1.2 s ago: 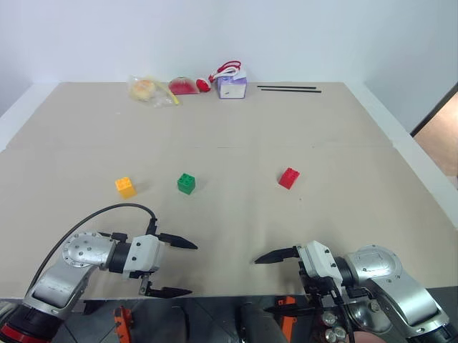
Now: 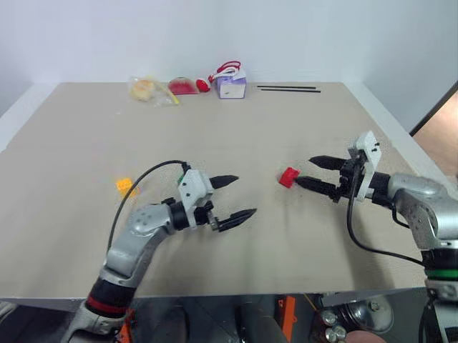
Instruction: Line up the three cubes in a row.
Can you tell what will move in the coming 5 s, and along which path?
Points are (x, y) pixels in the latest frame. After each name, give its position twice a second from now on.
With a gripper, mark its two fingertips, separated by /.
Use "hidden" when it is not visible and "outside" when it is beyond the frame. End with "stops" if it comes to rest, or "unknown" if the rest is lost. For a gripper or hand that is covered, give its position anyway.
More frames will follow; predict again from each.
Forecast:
red cube: (288, 178) (289, 176) (290, 174) (280, 192) (266, 225) (268, 229) stops
green cube: (186, 184) (186, 184) (186, 184) (186, 184) (186, 184) (186, 184) (186, 184) (186, 184) (186, 184) (196, 188) (211, 214)
left gripper: (239, 177)/(257, 209) (245, 169)/(267, 198) (242, 165)/(266, 191) (230, 177)/(248, 207) (214, 199)/(221, 236) (218, 198)/(225, 236) (187, 175)/(208, 197) (170, 165)/(199, 175) (173, 175)/(201, 182) (190, 181)/(205, 188) (211, 205)/(217, 219)
right gripper: (308, 160)/(294, 179) (303, 166)/(290, 180) (295, 170)/(286, 180) (282, 188)/(277, 200) (267, 218)/(267, 235) (267, 219)/(267, 240) (258, 174)/(252, 198) (251, 148)/(241, 175) (246, 152)/(238, 182) (248, 158)/(243, 191) (254, 179)/(254, 215)

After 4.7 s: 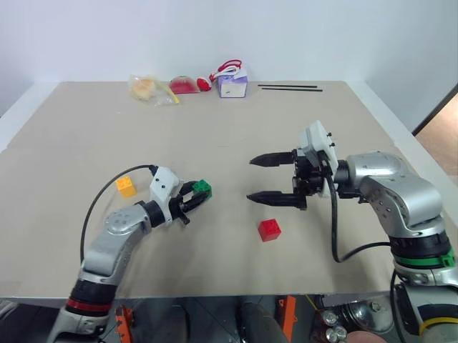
green cube: (202, 190) (217, 229) (228, 234) stops
yellow cube: (125, 187) (125, 187) (125, 187) (125, 187) (125, 187) (125, 187) hidden (127, 187) (132, 178) (167, 181) (187, 234)
left gripper: (198, 183)/(210, 192) (219, 219)/(223, 237) (231, 224)/(233, 241) (200, 201)/(215, 212) (158, 172)/(188, 175) (109, 153)/(151, 149) (108, 179)/(145, 173) (115, 185)/(144, 182) (122, 177)/(144, 175) (161, 178)/(175, 186) (185, 224)/(191, 243)
right gripper: (249, 162)/(246, 196) (257, 189)/(259, 228) (263, 191)/(264, 229) (261, 177)/(259, 214) (256, 159)/(251, 194) (249, 145)/(242, 178) (242, 146)/(236, 178) (241, 146)/(236, 179) (240, 147)/(235, 179) (245, 155)/(244, 191) (252, 185)/(255, 225)

